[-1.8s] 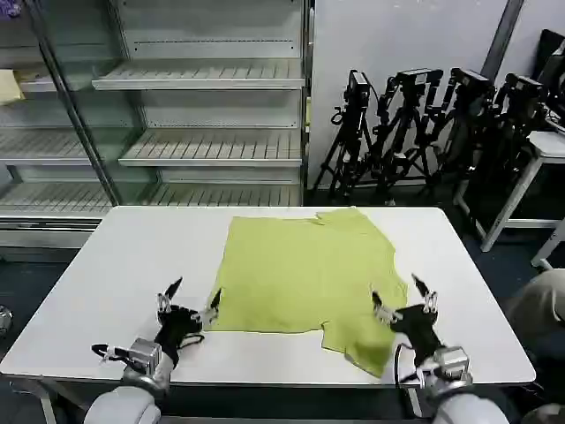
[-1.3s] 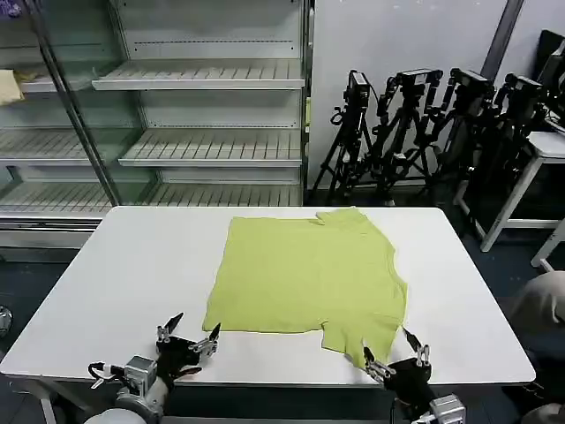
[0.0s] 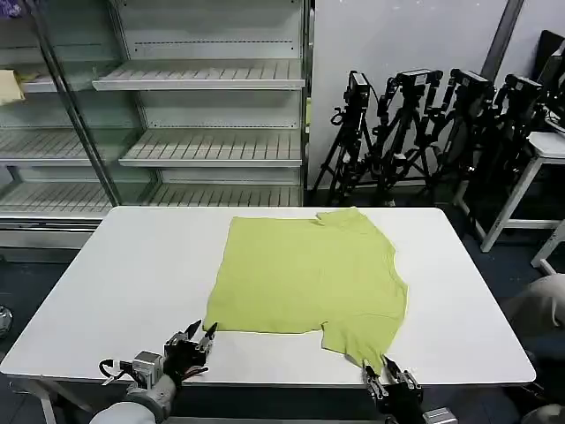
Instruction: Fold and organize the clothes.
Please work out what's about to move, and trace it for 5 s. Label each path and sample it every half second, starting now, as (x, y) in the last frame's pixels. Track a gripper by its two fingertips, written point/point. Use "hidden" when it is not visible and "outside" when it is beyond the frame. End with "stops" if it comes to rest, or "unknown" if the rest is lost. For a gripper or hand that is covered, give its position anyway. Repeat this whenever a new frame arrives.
lime green t-shirt: (313, 282) (313, 280) (313, 276) (311, 263) (310, 255) (309, 254) (309, 254) (310, 255) (310, 256) (308, 261) (307, 267)
robot's left gripper: (207, 321)/(207, 321) (211, 322)/(212, 322) (219, 299)/(219, 300) (226, 273)/(227, 273) (226, 257)/(226, 257) (226, 259)/(226, 259) (213, 257)/(240, 260) (210, 255)/(237, 258) (208, 268)/(235, 272) (216, 279)/(217, 279) (220, 282)/(220, 282)
robot's right gripper: (375, 363)/(375, 363) (372, 356)/(372, 356) (382, 314)/(382, 314) (378, 274)/(378, 274) (369, 260)/(369, 260) (369, 252)/(369, 252) (355, 254)/(382, 248) (369, 257)/(396, 251) (384, 281)/(413, 276) (399, 289)/(399, 289) (398, 293)/(398, 293)

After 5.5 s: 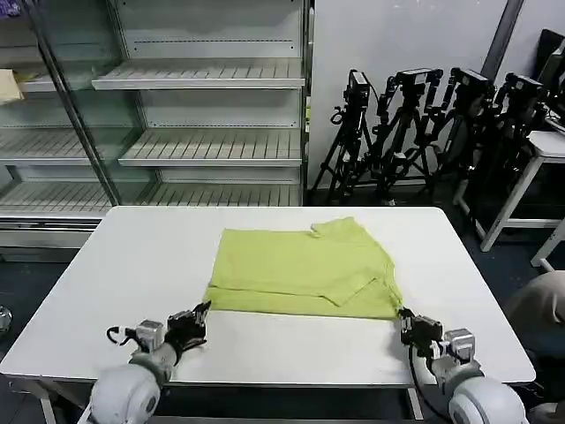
lime green t-shirt: (305, 272) (297, 297) (296, 302) (296, 305) (296, 305) (296, 305) (296, 305) (295, 303) (293, 302) stops
robot's left gripper: (211, 294)/(211, 294) (194, 324)/(195, 325) (165, 330)/(198, 335) (169, 291)/(201, 297) (190, 256)/(218, 262) (196, 242)/(222, 247) (195, 244)/(220, 250) (210, 250)/(211, 250) (215, 252)/(215, 252) (210, 247)/(211, 247) (205, 249)/(205, 249)
robot's right gripper: (397, 306)/(397, 306) (396, 330)/(396, 330) (386, 341)/(421, 331) (374, 289)/(407, 282) (345, 244)/(373, 241) (341, 234)/(367, 233) (337, 235)/(362, 235) (345, 237)/(345, 237) (343, 237)/(343, 237) (346, 231)/(346, 231) (353, 239)/(353, 239)

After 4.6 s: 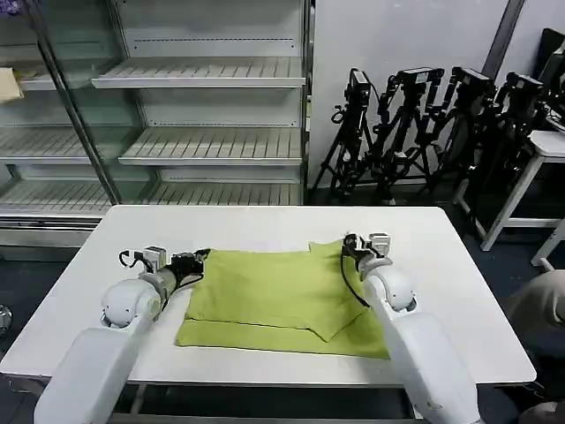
lime green t-shirt: (292, 302) (290, 306) (289, 311) (289, 315) (289, 317) stops
robot's left gripper: (209, 246)/(210, 246) (204, 251)/(204, 251) (201, 262)/(202, 262) (202, 277)/(202, 277) (198, 283)/(199, 283) (197, 283)/(197, 283) (195, 284)/(196, 284) (195, 289)/(195, 289) (192, 286)/(192, 286) (179, 278)/(205, 284) (173, 278)/(201, 284)
robot's right gripper: (348, 232)/(348, 232) (354, 242)/(354, 242) (357, 259)/(357, 259) (362, 267)/(362, 267) (366, 273)/(366, 273) (375, 269)/(375, 269) (372, 275)/(372, 275) (377, 288)/(377, 288) (379, 286)/(379, 286) (375, 286)/(375, 286) (365, 293)/(396, 288)

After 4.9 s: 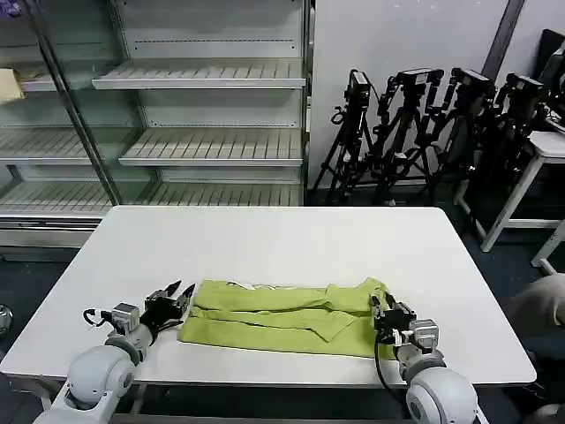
lime green t-shirt: (292, 319) (292, 319) (293, 319) (297, 319) (294, 319) (229, 311) (196, 306) (210, 308) (224, 312) stops
robot's left gripper: (175, 279)/(202, 285) (180, 284)/(208, 288) (177, 284)/(206, 283) (204, 299)/(204, 299) (211, 301)/(212, 301) (161, 288)/(162, 288) (104, 253)/(105, 253) (208, 274)/(209, 274) (233, 281)/(263, 294) (240, 270)/(271, 281) (193, 271)/(224, 278)
robot's right gripper: (362, 293)/(393, 289) (375, 292)/(408, 289) (386, 297)/(420, 295) (394, 300)/(430, 298) (397, 301)/(433, 300) (392, 301)/(427, 299) (392, 300)/(427, 299) (402, 303)/(439, 302) (402, 303)/(438, 302) (400, 301)/(436, 300) (396, 301)/(432, 299)

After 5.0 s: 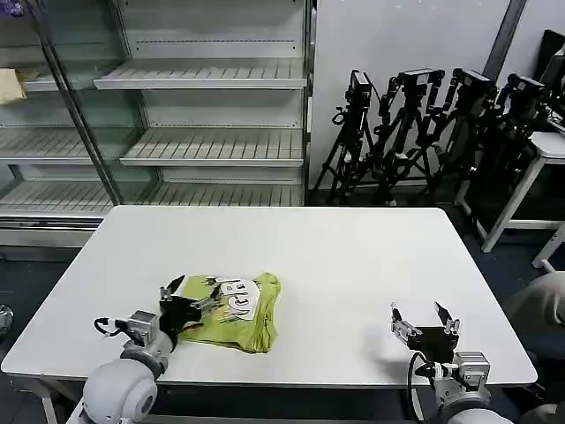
lime green t-shirt: (224, 313) (226, 312) (229, 310) (209, 307) (130, 292) (125, 292) (189, 302) (249, 305) (285, 307) stops
robot's left gripper: (193, 271)/(224, 278) (173, 289)/(203, 292) (193, 300)/(193, 300) (192, 299)/(193, 299) (110, 272)/(111, 272) (102, 249)/(103, 249) (219, 276)/(220, 277) (268, 263)/(301, 275) (291, 245)/(326, 256) (212, 236)/(245, 245) (176, 241)/(210, 250)
robot's right gripper: (396, 301)/(432, 299) (396, 302)/(432, 300) (395, 302)/(431, 301) (392, 302)/(428, 300) (384, 297)/(419, 294) (374, 295)/(408, 292) (383, 292)/(418, 289) (399, 271)/(435, 267) (386, 245)/(422, 241) (374, 241)/(408, 235) (378, 245)/(411, 239)

